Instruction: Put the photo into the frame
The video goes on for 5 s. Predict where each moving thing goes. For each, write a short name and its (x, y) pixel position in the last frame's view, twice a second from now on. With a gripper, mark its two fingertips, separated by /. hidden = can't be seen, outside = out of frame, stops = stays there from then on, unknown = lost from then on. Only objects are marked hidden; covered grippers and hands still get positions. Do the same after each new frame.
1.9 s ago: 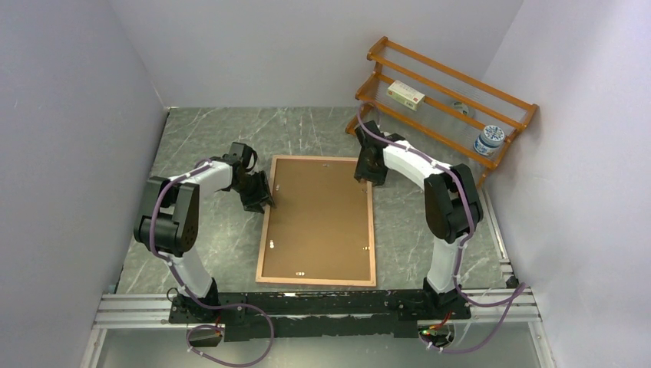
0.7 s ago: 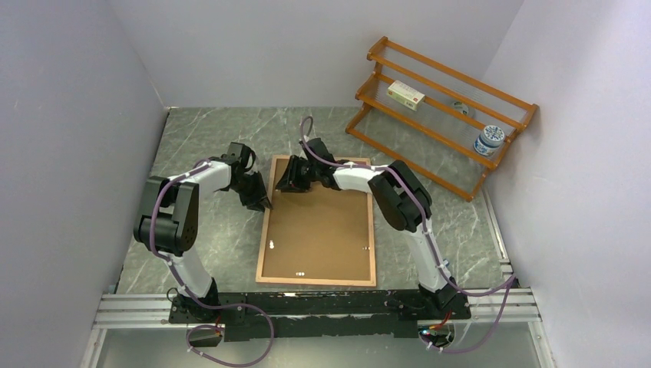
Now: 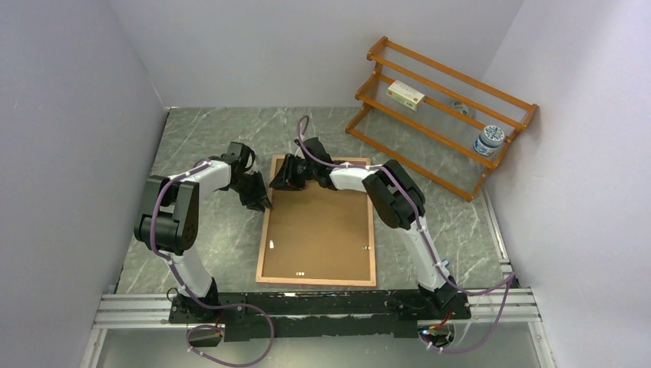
robot's left gripper: (268, 210)/(272, 208) (267, 210)/(271, 208) (258, 205)/(271, 200) (259, 230)/(264, 227) (265, 229)/(266, 229) (266, 229)/(267, 229) (267, 230)/(267, 230) (267, 231)/(267, 230) (267, 231)/(268, 230) (266, 234)/(272, 229) (275, 230)/(276, 229)
robot's right gripper: (270, 187)/(275, 188) (273, 186)/(279, 187) (286, 183)/(294, 185) (277, 231)/(284, 231) (269, 244)/(272, 243) (267, 244)/(272, 243) (269, 246)/(275, 245) (269, 246)/(274, 245) (268, 246)/(273, 244) (273, 243)/(280, 241) (292, 229)/(300, 230)

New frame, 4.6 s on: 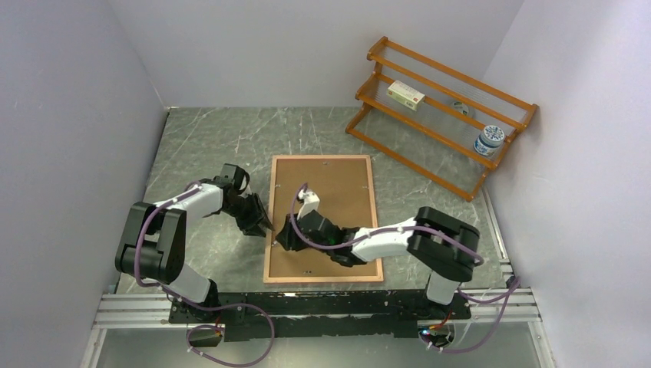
pink wooden picture frame: (322, 218) (329, 216) (336, 215) (343, 214) (343, 213) (343, 213) (343, 213) (343, 213) (342, 213) (339, 213) (333, 212)
robot's left gripper: (265, 234)/(273, 229) (278, 228)/(278, 228) (291, 233)/(292, 232) (293, 233)/(294, 232) (293, 234)/(294, 232) (293, 234)/(294, 233) (293, 234)/(294, 233) (288, 233)/(295, 229) (286, 225)/(294, 220) (289, 223)/(294, 220) (281, 222)/(285, 220)
robot's right gripper: (276, 237)/(284, 235) (298, 229)/(307, 232) (306, 235)/(315, 241) (300, 238)/(306, 243) (299, 241)/(305, 246) (298, 244)/(303, 248) (299, 243)/(303, 247) (304, 223)/(314, 231) (383, 191)/(401, 207) (386, 203)/(406, 218) (371, 195)/(387, 208)

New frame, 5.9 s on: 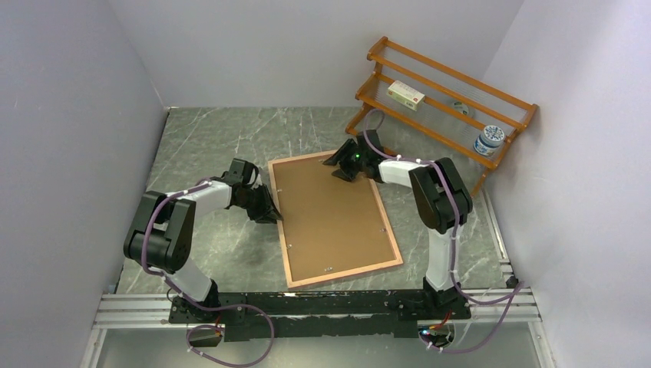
pink wooden picture frame: (331, 212) (331, 212) (331, 212) (331, 212) (330, 212) (328, 212) (320, 207) (308, 201) (303, 198) stops
robot's left gripper: (277, 221)/(281, 219) (278, 221)/(281, 219) (278, 221)/(282, 219) (277, 221)/(282, 218) (270, 218)/(285, 209) (272, 214)/(287, 203) (262, 194)/(275, 182) (230, 190)/(245, 177) (245, 221)/(252, 213) stops
robot's right gripper: (324, 164)/(332, 173) (317, 153)/(324, 162) (316, 150)/(322, 159) (314, 144)/(323, 153) (369, 160)/(385, 172) (366, 198)/(386, 208) (346, 199)/(365, 206) (347, 188)/(367, 193) (295, 207)/(310, 203) (277, 243)/(286, 238) (276, 250)/(283, 245)

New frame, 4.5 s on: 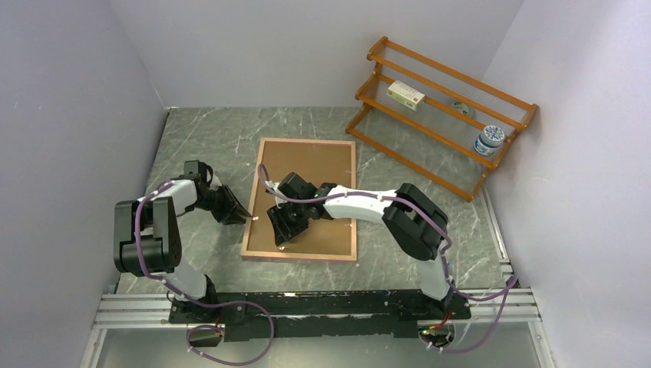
robot's right gripper: (277, 244)/(286, 238) (276, 250)/(283, 245) (276, 252)/(282, 247) (272, 256)/(278, 252) (269, 243)/(277, 238) (268, 252)/(275, 247) (269, 255)/(276, 250) (271, 258)/(278, 252) (267, 244)/(276, 237) (275, 253)/(283, 246) (277, 257)/(285, 251)

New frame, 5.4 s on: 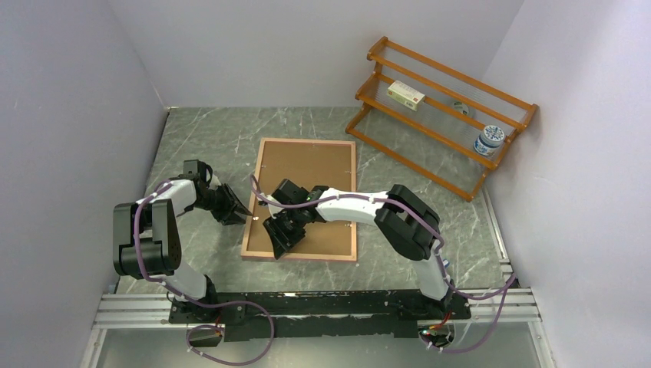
robot's left gripper: (245, 221)/(251, 214) (245, 220)/(251, 214) (245, 220)/(250, 214) (245, 220)/(250, 214) (244, 218)/(251, 210) (244, 216)/(250, 208) (248, 225)/(251, 221) (260, 235)/(262, 232) (257, 238)/(260, 234) (254, 240)/(260, 232) (253, 239)/(264, 225)
robot's right gripper: (276, 258)/(283, 253) (275, 259)/(282, 253) (276, 258)/(280, 255) (274, 254)/(275, 254) (278, 241)/(286, 234) (282, 218)/(295, 212) (267, 200)/(285, 196) (261, 198)/(277, 195) (264, 201)/(274, 198) (262, 204)/(274, 201) (268, 208)/(269, 208)

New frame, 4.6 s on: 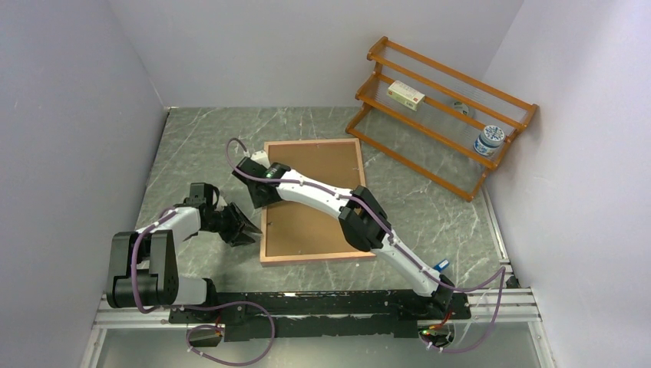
pink wooden picture frame: (314, 200) (315, 201) (316, 198) (311, 197) (298, 189) (268, 173) (240, 171) (215, 170) (229, 171) (246, 165) (261, 161)
robot's left gripper: (254, 240)/(260, 231) (255, 239)/(265, 224) (265, 229)/(272, 215) (271, 220)/(273, 216) (261, 203)/(264, 200) (225, 166)/(231, 164) (200, 156)/(207, 156) (198, 149)/(204, 149) (211, 157)/(217, 158) (233, 151)/(240, 152) (254, 149)/(260, 151)
robot's right gripper: (263, 204)/(273, 201) (269, 210)/(270, 210) (265, 202)/(266, 202) (262, 200)/(263, 200) (268, 162)/(288, 164) (319, 149)/(342, 154) (335, 168)/(357, 172) (323, 169)/(342, 175) (313, 160)/(333, 168) (311, 149)/(329, 160) (298, 113)/(315, 128)

